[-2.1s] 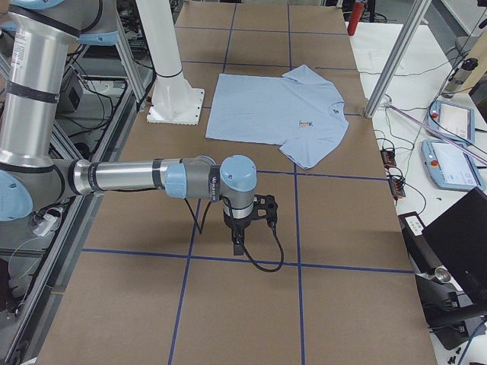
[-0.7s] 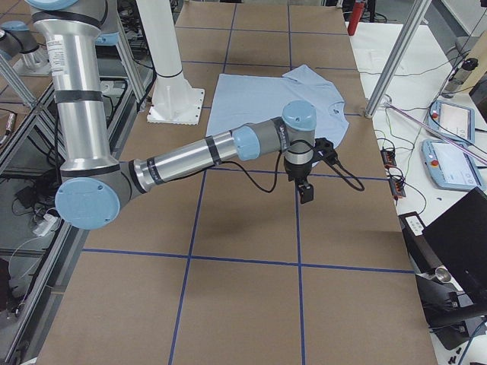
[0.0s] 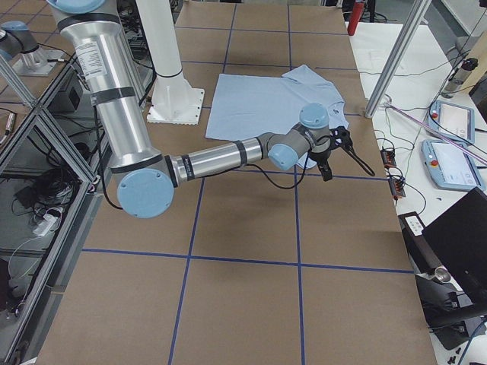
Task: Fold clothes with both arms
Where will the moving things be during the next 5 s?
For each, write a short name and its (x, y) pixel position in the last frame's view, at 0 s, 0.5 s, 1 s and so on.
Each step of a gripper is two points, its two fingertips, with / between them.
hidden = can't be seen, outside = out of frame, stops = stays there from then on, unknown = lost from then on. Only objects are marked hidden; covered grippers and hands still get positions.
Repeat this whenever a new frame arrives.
robot's left gripper: outside outside outside outside outside outside outside outside outside (303, 3)/(296, 10) (309, 37)/(307, 41)
robot's right gripper: (317, 161)/(326, 180) (317, 146)/(320, 160) (310, 157)/(312, 166) (306, 162)/(308, 170) (308, 164)/(308, 166) (312, 147)/(312, 148) (305, 121)/(305, 121) (303, 119)/(303, 119) (310, 108)/(309, 118) (321, 113)/(324, 126) (325, 142)/(333, 159)

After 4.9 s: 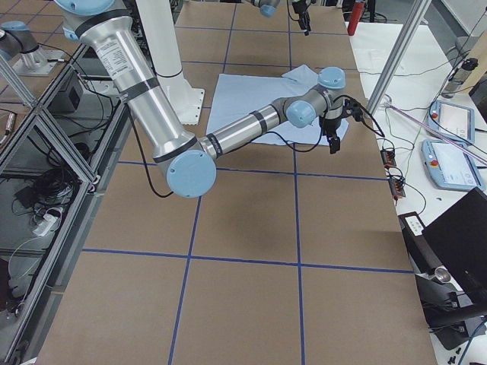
robot's left gripper: (309, 33)/(306, 37) (308, 53)/(308, 57) (304, 62)/(304, 67) (303, 65)/(303, 68) (304, 67)/(304, 67) (304, 71)/(304, 71) (299, 86)/(299, 86) (302, 93)/(302, 93) (302, 90)/(302, 94) (297, 78)/(296, 87) (280, 73)/(278, 80)
robot's right gripper: (325, 137)/(332, 154) (322, 161)/(331, 180) (321, 163)/(330, 183) (320, 164)/(329, 184) (320, 164)/(330, 184) (321, 164)/(330, 184) (321, 164)/(330, 184) (321, 164)/(330, 184) (320, 163)/(329, 183) (304, 144)/(308, 163) (267, 126)/(266, 144)

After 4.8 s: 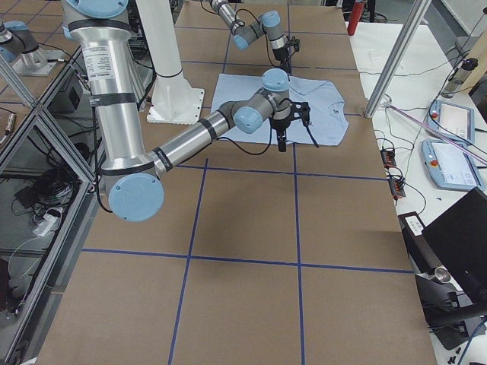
robot's left gripper: (288, 74)/(287, 82) (268, 69)/(265, 75) (247, 66)/(245, 72) (227, 69)/(227, 74) (221, 72)/(221, 77) (221, 74)/(221, 78) (221, 75)/(221, 79) stops
robot's right gripper: (281, 131)/(281, 150) (248, 119)/(244, 136) (221, 116)/(215, 131) (211, 121)/(204, 133) (210, 120)/(203, 133) (210, 120)/(203, 133) (210, 120)/(203, 133) (210, 120)/(202, 133) (206, 119)/(199, 131) (206, 127)/(200, 136) (210, 132)/(204, 141)

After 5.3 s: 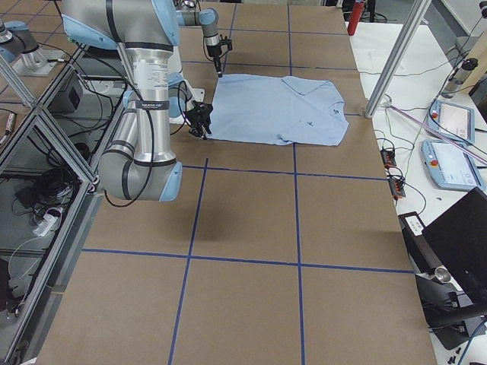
light blue T-shirt: (276, 110) (276, 110) (274, 109) (267, 104) (260, 100) (269, 103) (272, 105) (274, 106) stops
robot's left gripper: (220, 78)/(220, 78) (220, 78)/(220, 78) (219, 73)/(219, 73) (206, 41)/(206, 41) (217, 30)/(217, 30) (250, 38)/(250, 38) (277, 49)/(277, 49) (292, 68)/(292, 68) (295, 72)/(295, 72) (293, 69)/(293, 74) (269, 68)/(266, 75)
robot's right gripper: (210, 133)/(205, 140) (209, 136)/(207, 138) (211, 128)/(210, 128) (197, 104)/(197, 104) (210, 95)/(210, 96) (248, 96)/(247, 96) (278, 110)/(278, 111) (294, 122)/(294, 123) (300, 128)/(300, 128) (306, 123)/(303, 130) (303, 118)/(300, 132)

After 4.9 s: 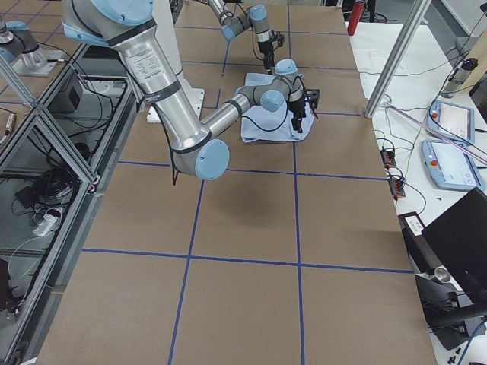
light blue T-shirt: (276, 108) (276, 108) (276, 108) (276, 107) (276, 106) (284, 99) (297, 90) (304, 86) stops
robot's left gripper: (272, 68)/(270, 75) (254, 70)/(252, 77) (250, 74)/(249, 78) (250, 76)/(249, 78) (252, 75)/(252, 75) (282, 63)/(282, 63) (320, 60)/(320, 60) (325, 52)/(324, 56) (321, 46)/(318, 56) stops
robot's right gripper: (304, 118)/(300, 132) (303, 118)/(300, 133) (303, 118)/(300, 133) (304, 118)/(300, 133) (304, 119)/(300, 133) (303, 119)/(300, 133) (304, 119)/(301, 133) (301, 114)/(298, 128) (301, 100)/(295, 112) (295, 101)/(290, 110) (292, 105)/(288, 112)

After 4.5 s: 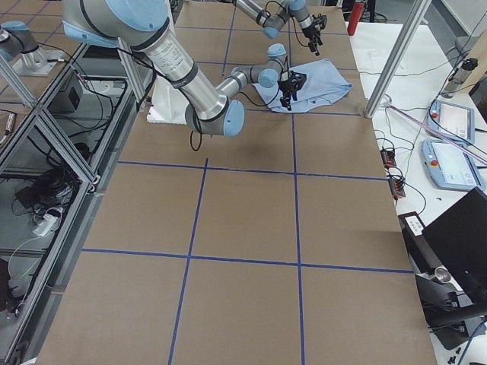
light blue T-shirt: (304, 87) (304, 87) (304, 87) (304, 87) (295, 96) (286, 104) (279, 109) (274, 111) (269, 113) stops
robot's right gripper: (295, 101)/(290, 110) (292, 105)/(288, 112) (290, 108)/(287, 113) (289, 111)/(289, 111) (288, 113)/(288, 113) (265, 121)/(264, 121) (240, 126)/(240, 126) (235, 122)/(235, 125) (227, 114)/(227, 126) (218, 115)/(220, 123) (218, 117)/(220, 122)

